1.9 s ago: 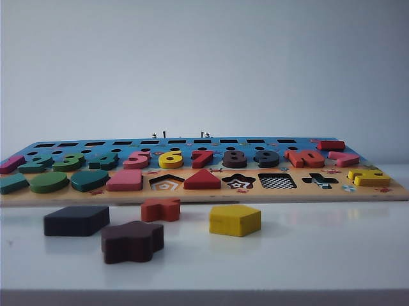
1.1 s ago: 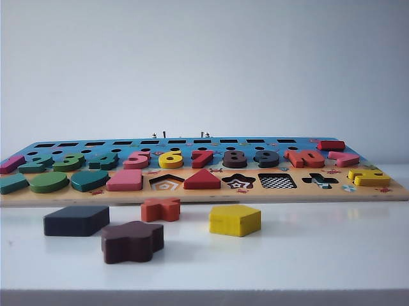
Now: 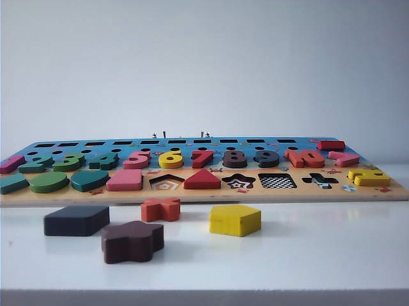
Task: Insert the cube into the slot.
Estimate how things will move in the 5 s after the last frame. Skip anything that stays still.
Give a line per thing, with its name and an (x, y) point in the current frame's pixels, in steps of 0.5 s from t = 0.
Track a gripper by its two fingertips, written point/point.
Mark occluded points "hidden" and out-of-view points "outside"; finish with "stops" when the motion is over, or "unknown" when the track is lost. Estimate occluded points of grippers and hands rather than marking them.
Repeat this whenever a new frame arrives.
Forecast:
robot's right gripper: outside outside (363, 8)/(363, 9) outside outside outside/(191, 32) (132, 66)/(181, 89) (54, 79)/(124, 99) (37, 175)/(107, 168) (25, 206)/(92, 190) (29, 216)/(84, 198)

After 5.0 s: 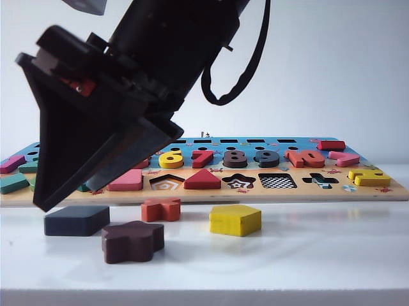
dark blue square block: (77, 221) (77, 220) (78, 219) (74, 167) (147, 119) (202, 94) (252, 122) (271, 137) (283, 155) (281, 156) (278, 161)
robot's left gripper: outside outside outside outside outside outside (2, 60)/(2, 60) stops
robot's right gripper: (29, 217)/(84, 199) (32, 246)/(82, 224) (48, 239)/(77, 225) (50, 191)/(78, 183) (135, 113)/(146, 106) (191, 107)/(198, 101) (252, 136)/(256, 127) (260, 152)/(263, 141) (276, 171)/(275, 158) (275, 171)/(273, 157) (273, 181)/(269, 166)

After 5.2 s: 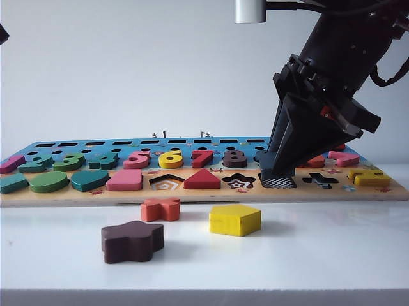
dark blue square block: (277, 166) (279, 167) (278, 169) (278, 170) (277, 173) (277, 173) (277, 174) (278, 176) stops
robot's right gripper: (270, 181)/(267, 166) (272, 181)/(270, 166) (272, 185)/(269, 170) (271, 185)/(268, 170) (270, 190)/(267, 175) (269, 189)/(267, 172) (270, 190)/(267, 172) (273, 193)/(270, 175) (273, 182)/(271, 164) (269, 169)/(271, 153) (253, 60)/(274, 63)

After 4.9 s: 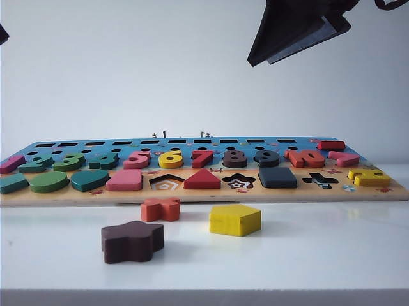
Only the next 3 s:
robot's left gripper: (4, 59)/(4, 59) (8, 57)/(8, 57) (17, 46)/(17, 46) (17, 42)/(17, 42) (6, 53)/(6, 53) outside outside
robot's right gripper: (248, 70)/(266, 69) (290, 49)/(314, 57) (365, 55)/(391, 63) outside outside outside outside

